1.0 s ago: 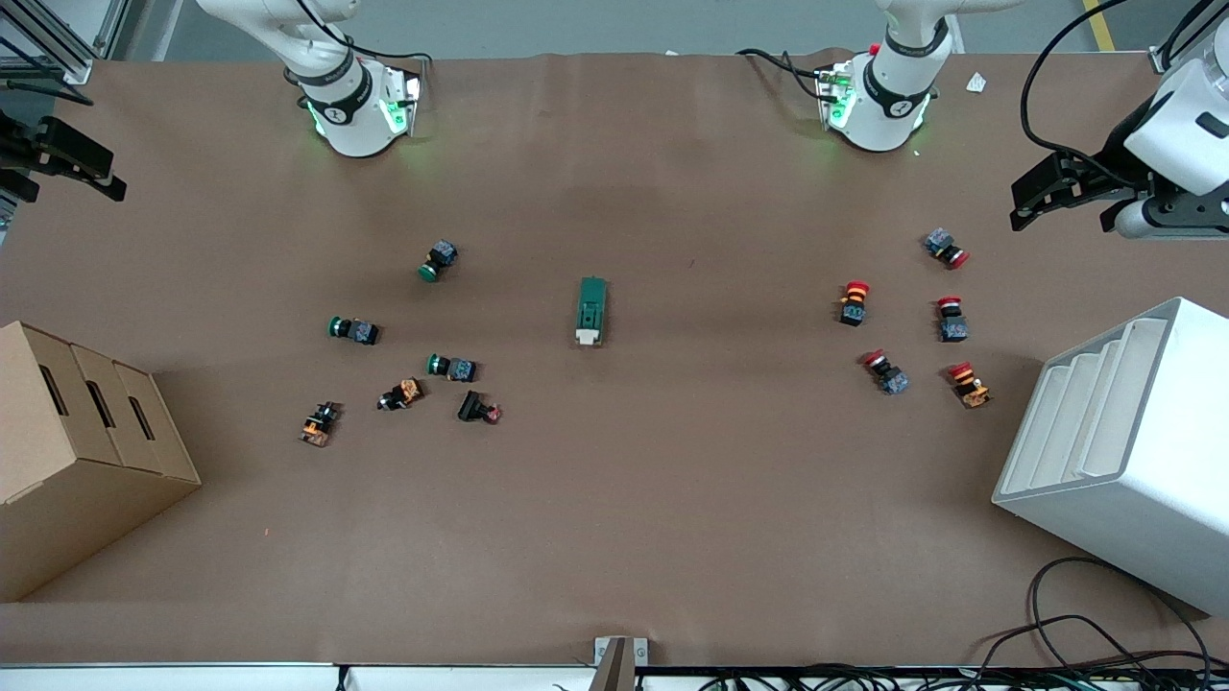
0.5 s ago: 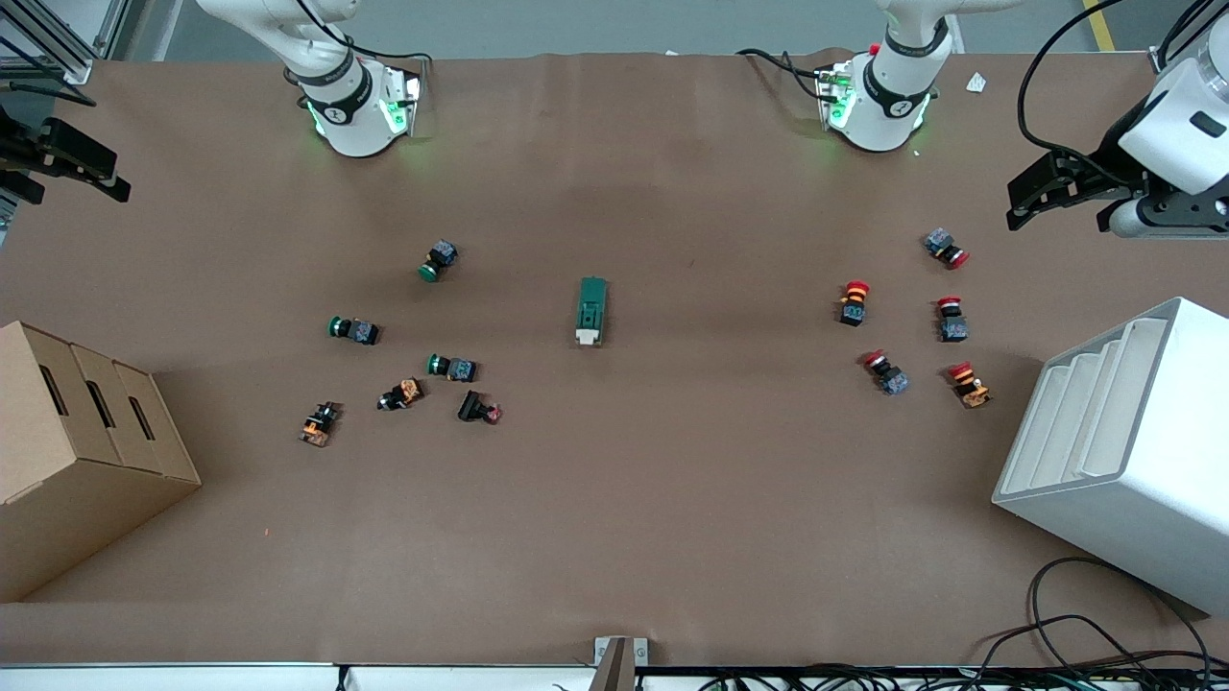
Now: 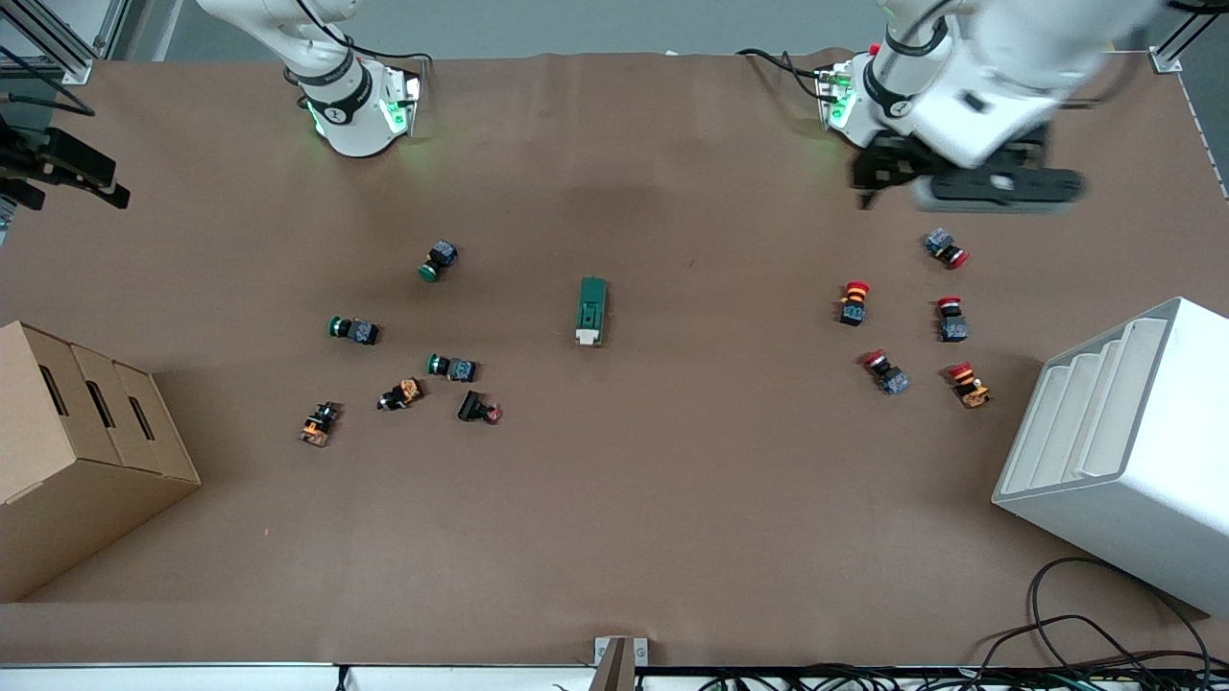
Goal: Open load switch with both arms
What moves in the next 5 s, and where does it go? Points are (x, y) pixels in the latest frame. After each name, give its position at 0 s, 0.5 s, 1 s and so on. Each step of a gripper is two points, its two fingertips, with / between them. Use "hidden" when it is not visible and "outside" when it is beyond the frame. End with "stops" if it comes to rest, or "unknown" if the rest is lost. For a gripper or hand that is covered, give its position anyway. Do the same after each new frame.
robot's left gripper: (873, 202)/(955, 204) (679, 200)/(750, 192) (581, 219)/(639, 204) (555, 238)/(604, 225) (563, 259)/(610, 254) (574, 283)/(621, 282) stops
robot's right gripper: (45, 203)/(124, 201) (100, 286)/(170, 287) (138, 303)/(203, 320) (313, 296)/(359, 338) (459, 305)/(481, 355) (544, 307)/(558, 355) (564, 298)/(577, 345) (567, 289)/(582, 336) (564, 266)/(581, 313) (566, 248)/(586, 294) (572, 245)/(592, 290)

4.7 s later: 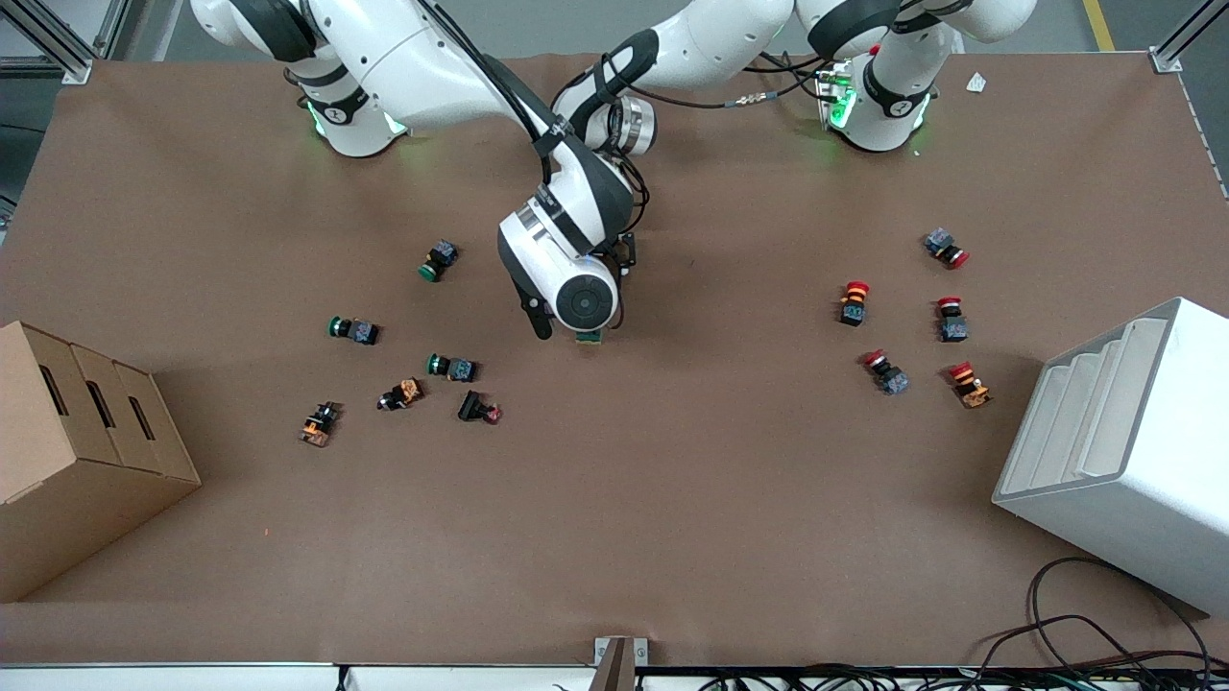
robot's left gripper: (571, 289)/(617, 291) (571, 289)/(617, 291) (571, 289)/(617, 291) (564, 292)/(611, 294) (549, 284)/(598, 278) (531, 277)/(584, 264) (571, 279)/(636, 267) (724, 278)/(801, 272) (954, 272)/(1037, 262) (1042, 224)/(1133, 225) (1054, 170)/(1141, 178)
robot's right gripper: (569, 245)/(588, 291) (572, 245)/(592, 290) (499, 262)/(533, 304) (334, 319)/(391, 345) (178, 365)/(245, 370) (113, 358)/(182, 363) (90, 337)/(164, 341) (93, 321)/(167, 323) (69, 276)/(146, 279) (46, 228)/(126, 233) (30, 216)/(112, 221)

